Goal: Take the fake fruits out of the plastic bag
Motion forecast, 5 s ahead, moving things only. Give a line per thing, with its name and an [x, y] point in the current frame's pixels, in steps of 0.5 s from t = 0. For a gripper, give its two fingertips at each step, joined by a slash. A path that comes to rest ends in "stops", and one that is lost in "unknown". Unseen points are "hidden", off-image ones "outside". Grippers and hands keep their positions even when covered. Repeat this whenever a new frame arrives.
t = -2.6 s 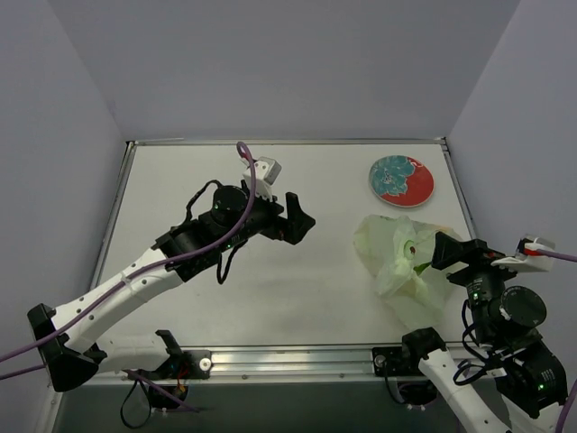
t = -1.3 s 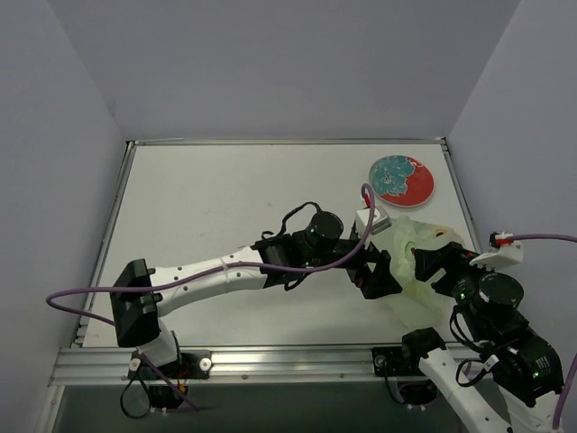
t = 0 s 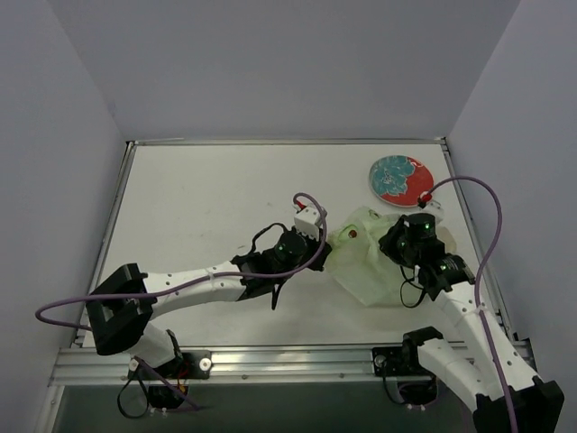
pale green plastic bag: [386, 255] [364, 241] [382, 242] [382, 238] [380, 236] [380, 236] [378, 238] [377, 243] [374, 246] [366, 245] [368, 245]
robot's left gripper: [335, 246]/[335, 246] [327, 245]/[327, 245] [341, 249]/[341, 249] [329, 224]/[329, 224] [339, 229]/[339, 229] [333, 225]/[333, 225] [325, 221]/[325, 221] [319, 239]/[319, 239] [318, 250]/[318, 250] stops
robot's right gripper: [380, 241]/[380, 241] [392, 209]/[392, 209] [443, 226]/[443, 226] [433, 233]/[444, 256] [435, 170]/[457, 190] [361, 219]/[361, 219] [355, 252]/[355, 252] [349, 271]/[360, 275] [354, 245]/[368, 249] [340, 233]/[361, 239] [337, 244]/[351, 246]

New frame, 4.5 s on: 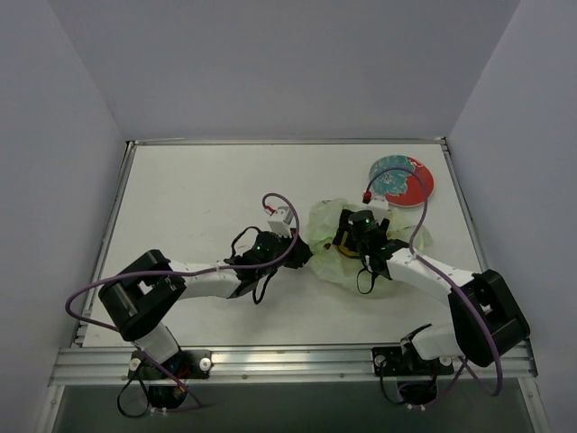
yellow fake fruit: [347, 246] [352, 240] [358, 234] hidden hidden hidden [406, 184] [400, 180] stops
robot's right gripper: [339, 234]/[361, 240] [337, 244]/[351, 246] [350, 237]/[366, 240] [352, 207]/[368, 211] [408, 158]/[423, 167] [405, 176]/[418, 186] [417, 147]/[434, 160] [342, 246]/[345, 246] [358, 244]/[376, 250] [355, 234]/[372, 240] [363, 223]/[373, 227]

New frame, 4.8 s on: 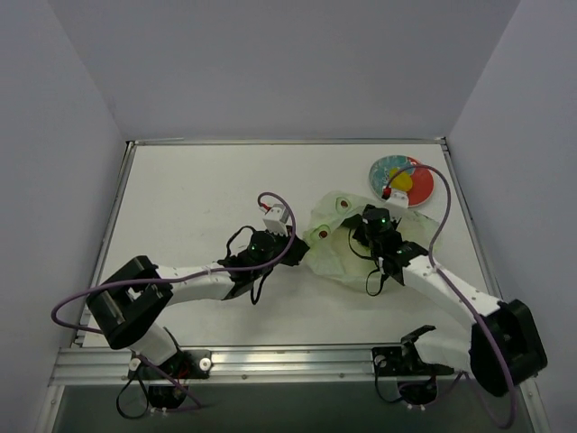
light green fake starfruit: hidden [368, 244] [403, 180] [418, 171] [420, 182] stops
robot's right gripper: [361, 228]/[371, 231] [360, 236]/[370, 238] [397, 152]/[407, 157] [427, 155]/[434, 162] [425, 175]/[430, 183] [433, 154]/[443, 170] [376, 191]/[377, 191] [338, 239]/[339, 239] [346, 227]/[362, 236] [341, 207]/[362, 224] [343, 209]/[356, 219]

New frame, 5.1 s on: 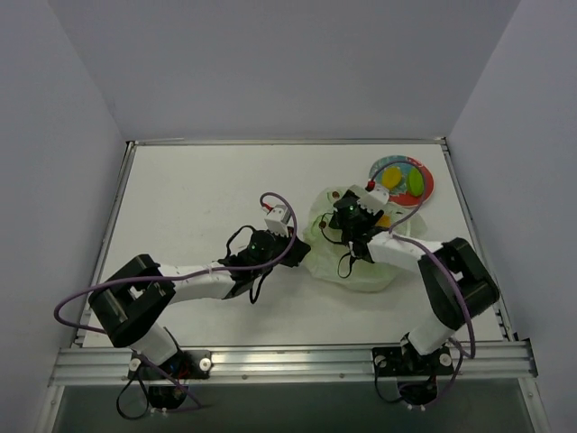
pale green plastic bag: [362, 239] [363, 237] [359, 234] [360, 235] [361, 236] [362, 236] [362, 236] [366, 237] [366, 235] [365, 231] [362, 226]
dark green fake avocado: hidden [344, 235] [396, 151] hidden hidden [401, 189] [403, 190] [405, 189] [405, 189] [405, 189] hidden
robot's left gripper: [313, 246]/[313, 246] [310, 242]/[310, 242] [297, 229]/[297, 229] [298, 231]/[298, 231] [300, 236]/[300, 236] [301, 236]/[301, 236] [302, 236]/[302, 236] [308, 241]/[308, 241] [318, 249]/[318, 249] stops
robot's right gripper: [340, 210]/[354, 219] [339, 225]/[355, 231] [398, 136]/[414, 148] [406, 171]/[419, 182] [401, 184]/[414, 195] [400, 169]/[418, 184] [408, 153]/[414, 158] [340, 224]/[342, 224] [374, 222]/[380, 225] [362, 204]/[386, 216] [361, 196]/[378, 204]

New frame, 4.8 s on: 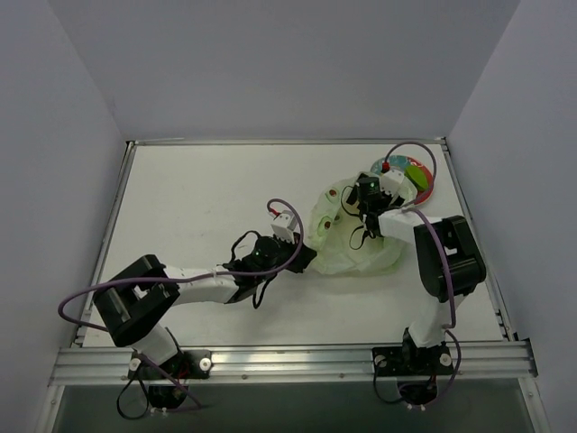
pale green plastic bag: [362, 227] [362, 225] [361, 221] [347, 220] [347, 221] [347, 221] [346, 222] [347, 222] [349, 223] [352, 226] [357, 228]
round fake orange: hidden hidden [352, 213] [410, 146] [416, 186] [417, 161] [410, 151] [409, 148] [405, 159] stops
robot's left gripper: [319, 252]/[319, 252] [319, 252]/[319, 252] [311, 239]/[311, 239] [287, 229]/[287, 229] [288, 231]/[288, 231] [288, 231]/[288, 231] [285, 226]/[285, 226] [288, 229]/[288, 229] [292, 230]/[292, 230] [303, 239]/[303, 239] [316, 250]/[316, 250]
robot's right gripper: [359, 197]/[383, 210] [359, 200]/[378, 208] [345, 215]/[365, 221] [400, 148]/[420, 160] [407, 190]/[423, 204] [410, 157]/[424, 170] [405, 150]/[420, 162] [403, 147]/[419, 158] [408, 132]/[428, 146] [388, 150]/[391, 151] [342, 225]/[346, 226]

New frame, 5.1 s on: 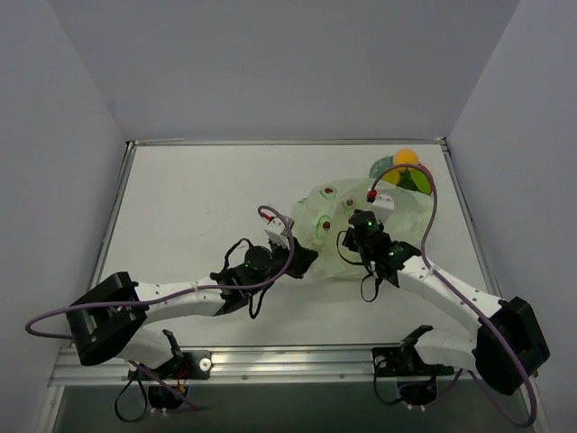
pale green plastic bag: [358, 228] [360, 233] [364, 237] [368, 238] [367, 237] [367, 237] [367, 235] [366, 234] [365, 233] [362, 230] [358, 228]
bunch of green fake grapes: hidden [373, 238] [377, 242] hidden hidden hidden [384, 247] [385, 245] [386, 243] [387, 207] [387, 170]
robot's left gripper: [320, 253]/[320, 253] [324, 261]/[324, 261] [333, 268]/[333, 268] [338, 272]/[338, 272] [337, 270]/[337, 270] [337, 270]/[337, 270] [337, 269]/[337, 269] [336, 269]/[336, 269] [336, 268]/[336, 268] [335, 265]/[335, 265] [307, 241]/[307, 241]
robot's right gripper: [348, 233]/[354, 235] [367, 254]/[382, 263] [365, 224]/[387, 236] [372, 238]/[379, 240] [361, 234]/[371, 237] [364, 236]/[372, 237] [368, 232]/[384, 236] [375, 232]/[395, 237] [385, 233]/[387, 234] [353, 231]/[355, 232] [344, 206]/[346, 206]

